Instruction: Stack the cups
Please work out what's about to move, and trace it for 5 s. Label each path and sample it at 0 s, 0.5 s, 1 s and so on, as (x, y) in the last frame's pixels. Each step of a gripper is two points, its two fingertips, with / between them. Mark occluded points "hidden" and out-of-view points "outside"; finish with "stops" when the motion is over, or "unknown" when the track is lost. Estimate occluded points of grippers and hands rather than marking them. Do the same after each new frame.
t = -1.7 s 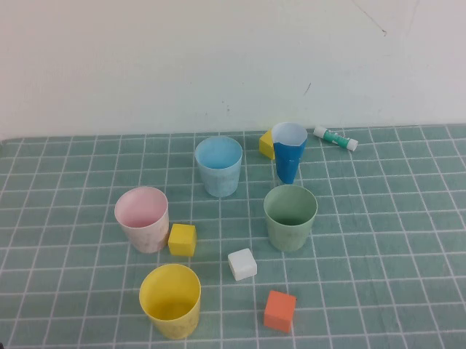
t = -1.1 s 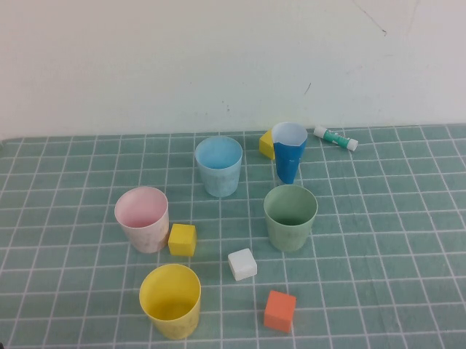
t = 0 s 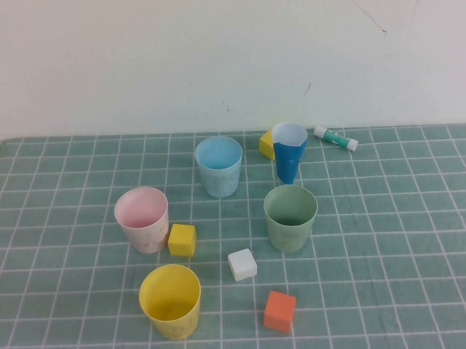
yellow cup: (170, 300) (170, 300) (171, 301) (174, 305) (177, 308) (173, 295) (158, 256) (144, 216) (140, 211) stops
robot's left gripper: outside outside (59, 216)/(59, 216) (142, 252)/(151, 259) (145, 279)/(167, 297) (168, 242)/(169, 242) (100, 171)/(101, 171) (107, 178)/(110, 178) (76, 98)/(81, 100) outside outside
robot's right gripper: outside outside outside outside outside outside outside outside (453, 258)/(456, 253) (324, 207)/(332, 185) (296, 207)/(306, 188)

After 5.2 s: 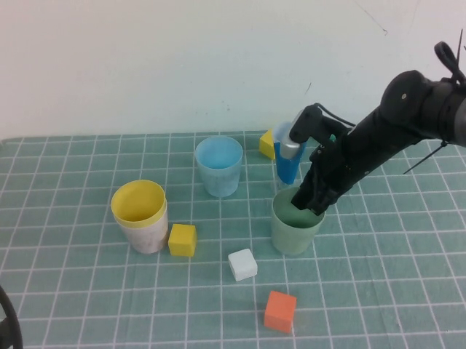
green cup: (297, 220) (221, 137) (218, 146) (215, 154) (221, 157) (221, 157) (218, 157) (218, 157) (221, 158) (217, 160) (190, 144)
light blue cup: (218, 166) (218, 166) (217, 166) (216, 166) (221, 166) (221, 166) (218, 166) (218, 166) (221, 166) (216, 167) (187, 152)
robot's left gripper: outside outside (0, 271)/(1, 271) (1, 268)/(2, 268) stops
robot's right gripper: (298, 203)/(300, 197) (227, 119)/(228, 117) (227, 124)/(228, 123) (220, 133)/(230, 117) (216, 155)/(227, 139) (212, 141)/(212, 141) (213, 118)/(217, 112) (230, 147)/(245, 127) (228, 155)/(244, 136) (234, 153)/(235, 152) (226, 144)/(227, 143)

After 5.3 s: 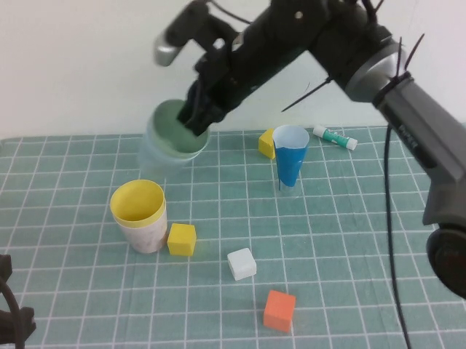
green cup: (174, 135) (138, 180) (141, 176) (144, 182) (134, 193) (143, 195) (141, 195) stops
light blue cup: (170, 143) (135, 188) (139, 184) (143, 190) (136, 203) (144, 204) (142, 204) stops
robot's left gripper: (2, 264)/(2, 264) (1, 264)/(2, 264) (1, 264)/(2, 264) (1, 264)/(2, 264) (1, 264)/(2, 264) outside outside outside outside outside outside
robot's right gripper: (184, 121)/(185, 119) (144, 163)/(144, 161) (151, 156)/(152, 154) (152, 159)/(154, 154) (146, 155)/(149, 148) outside outside outside outside stops

